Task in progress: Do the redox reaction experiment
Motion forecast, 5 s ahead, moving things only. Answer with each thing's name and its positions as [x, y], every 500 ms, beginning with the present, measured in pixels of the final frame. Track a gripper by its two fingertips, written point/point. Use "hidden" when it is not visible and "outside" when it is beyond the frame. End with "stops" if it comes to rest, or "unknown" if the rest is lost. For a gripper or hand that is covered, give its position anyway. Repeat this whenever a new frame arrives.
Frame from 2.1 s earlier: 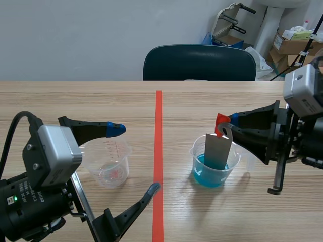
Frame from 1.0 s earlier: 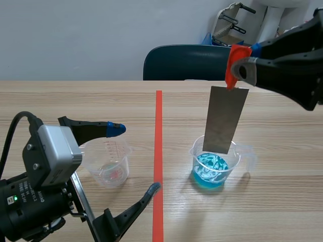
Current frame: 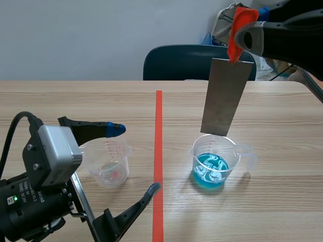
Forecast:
robot's left gripper: [122, 133]/[154, 181] [122, 133]/[154, 181] [122, 133]/[154, 181] [122, 133]/[154, 181] [122, 133]/[154, 181] [122, 133]/[154, 182] [123, 134]/[154, 183] [123, 136]/[154, 184] [137, 158]/[137, 158] [150, 145]/[150, 145] [175, 133]/[175, 133]

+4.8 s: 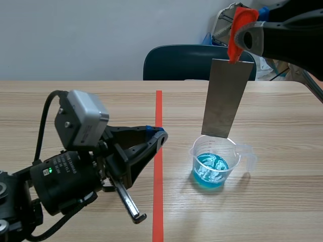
robot's left gripper: [162, 134]/[162, 134] [191, 129]/[191, 129] [193, 130]/[193, 130] [193, 130]/[193, 130] [193, 130]/[193, 130] [182, 128]/[188, 134] [141, 124]/[175, 168] [77, 136]/[104, 185] [40, 142]/[67, 192] [32, 153]/[59, 208] [31, 152]/[57, 206]

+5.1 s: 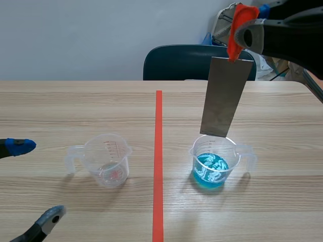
metal plate with red tab: [229, 83] [228, 82] [228, 81] [228, 81] [228, 81] [228, 81] [228, 81] [215, 79] [182, 73] [150, 68] [99, 66]
robot's left gripper: [29, 149]/[55, 205] [23, 146]/[47, 204] outside/[22, 205] outside/[10, 213] stops
robot's right gripper: [246, 29]/[246, 28] [246, 29]/[246, 28] [246, 27]/[246, 26] [246, 27]/[246, 26] [246, 26]/[247, 25] [246, 26]/[247, 25] [246, 26]/[247, 25] [245, 20]/[245, 19] [211, 13]/[211, 12] [155, 14]/[156, 13] [94, 17]/[95, 16]

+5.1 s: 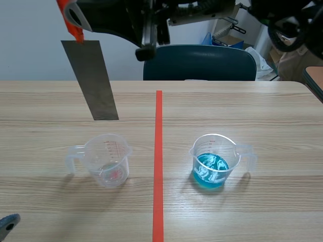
metal plate with red tab: [87, 66] [65, 87] [67, 87] [68, 86] [69, 86] [69, 86] [69, 86] [69, 86] [69, 87] [73, 96] [80, 108]
robot's right gripper: [77, 10]/[78, 9] [42, 30]/[42, 29] [45, 31]/[45, 30] [45, 32]/[46, 31] [45, 32]/[46, 31] [45, 32]/[46, 31] [45, 32]/[46, 31] [45, 32]/[46, 31] [45, 32]/[46, 31] [57, 44]/[58, 44] [64, 65]/[64, 65]

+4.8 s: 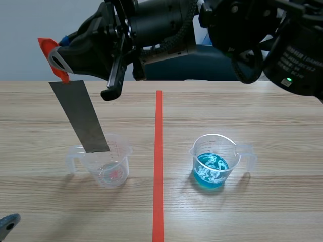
metal plate with red tab: [77, 105] [85, 112] [91, 136] [99, 144] [102, 143] [103, 144] [100, 155] [97, 163] stops
robot's right gripper: [58, 55]/[59, 54] [69, 72]/[70, 71] [77, 99]/[78, 98] [87, 110]/[88, 109] [89, 112]/[89, 111] [89, 112]/[89, 111] [83, 146]/[97, 101] [84, 148]/[96, 103] stops

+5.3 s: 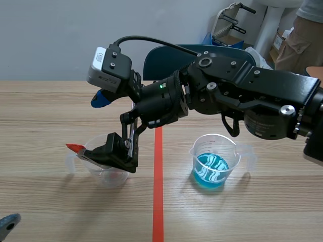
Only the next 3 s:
metal plate with red tab: [97, 163] [96, 163] [98, 165] [100, 168] [102, 170] stops
robot's left gripper: outside/[11, 213] outside/[11, 213] outside/[11, 213] outside/[12, 214] outside outside/[28, 156] [14, 90]/[63, 131]
robot's right gripper: [83, 148]/[96, 103] [83, 148]/[96, 103] [86, 140]/[102, 97] [114, 140]/[135, 92] [196, 128]/[226, 92] [258, 110]/[303, 76] [244, 121]/[290, 79]

